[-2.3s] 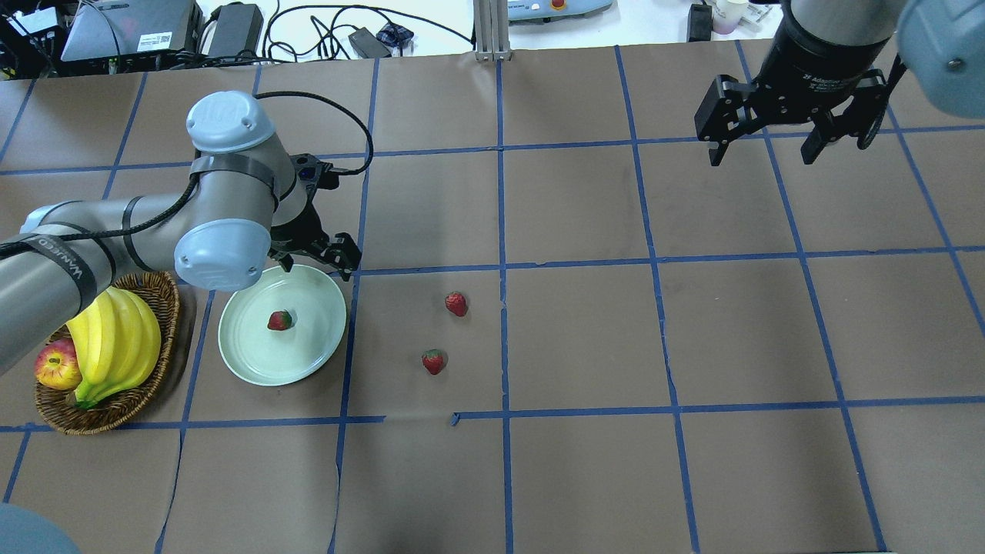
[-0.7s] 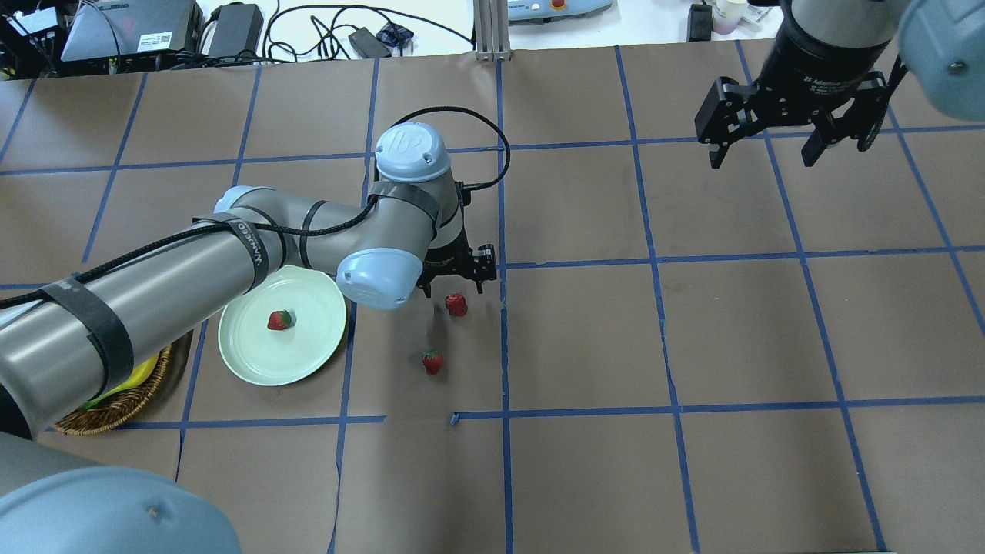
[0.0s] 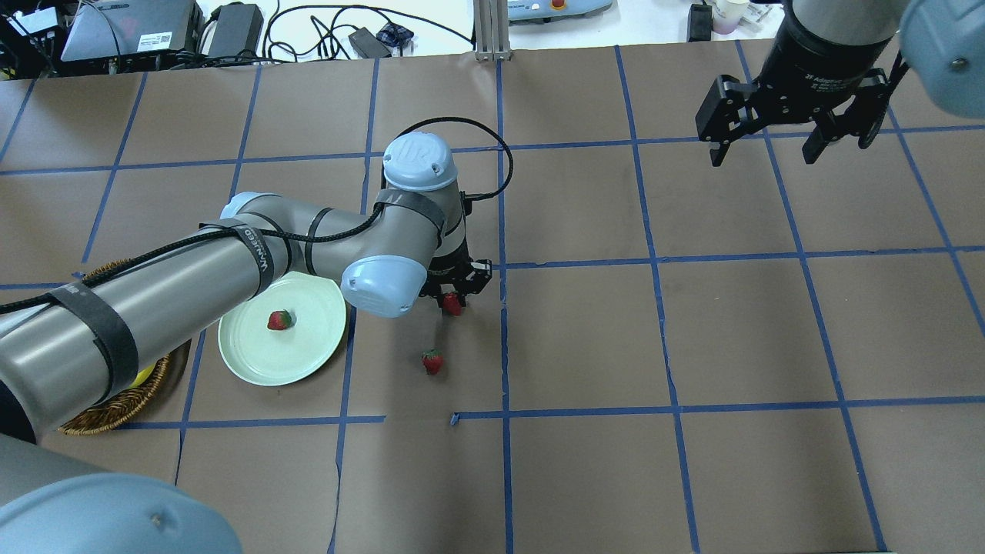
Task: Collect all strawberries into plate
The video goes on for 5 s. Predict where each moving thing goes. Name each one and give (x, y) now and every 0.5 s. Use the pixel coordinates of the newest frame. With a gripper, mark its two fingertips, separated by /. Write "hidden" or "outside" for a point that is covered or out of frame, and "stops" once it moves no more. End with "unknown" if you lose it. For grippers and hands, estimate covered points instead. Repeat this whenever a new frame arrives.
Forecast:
red strawberry: (451, 303) (403, 292) (334, 311) (324, 322) (323, 323) hidden hidden hidden hidden hidden hidden
red strawberry: (434, 362) (434, 362) (434, 362) (434, 362) (434, 362) (434, 362) (434, 362) (434, 362) (433, 362) (423, 357) (370, 330)
robot's left gripper: (443, 302)/(462, 301) (402, 291)/(421, 290) (331, 312)/(350, 313) (307, 322)/(327, 323) (321, 314)/(370, 315) (381, 320)/(434, 319) (406, 346)/(457, 344) (410, 359)/(456, 357) (416, 360)/(449, 359) (421, 361)/(439, 360) (363, 325)/(383, 325)

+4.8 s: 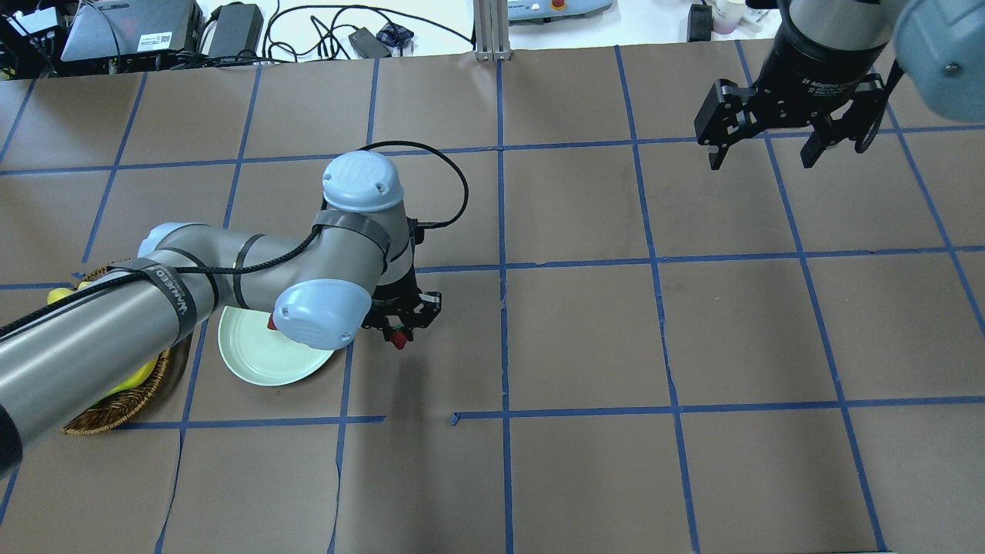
red strawberry: (399, 336) (316, 321) (297, 333) (289, 350) (280, 366) stops
robot's left gripper: (391, 337)/(410, 336) (310, 316)/(329, 317) (277, 342)/(297, 344) (249, 306)/(306, 313) (216, 214)/(284, 220) (257, 162)/(332, 168) (285, 149)/(359, 152) (256, 155)/(332, 155) (243, 160)/(320, 157) (242, 168)/(318, 165) (228, 145)/(306, 140)

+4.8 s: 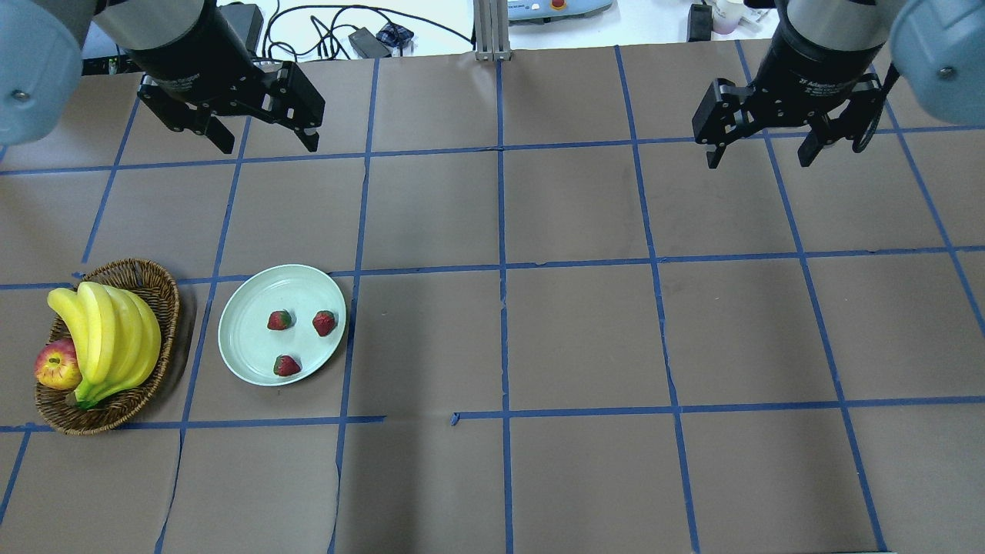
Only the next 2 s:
robot's right gripper: (714, 162)/(799, 160) (712, 162)/(796, 160) (707, 159)/(792, 158) (702, 156)/(787, 156) (694, 160)/(778, 158)

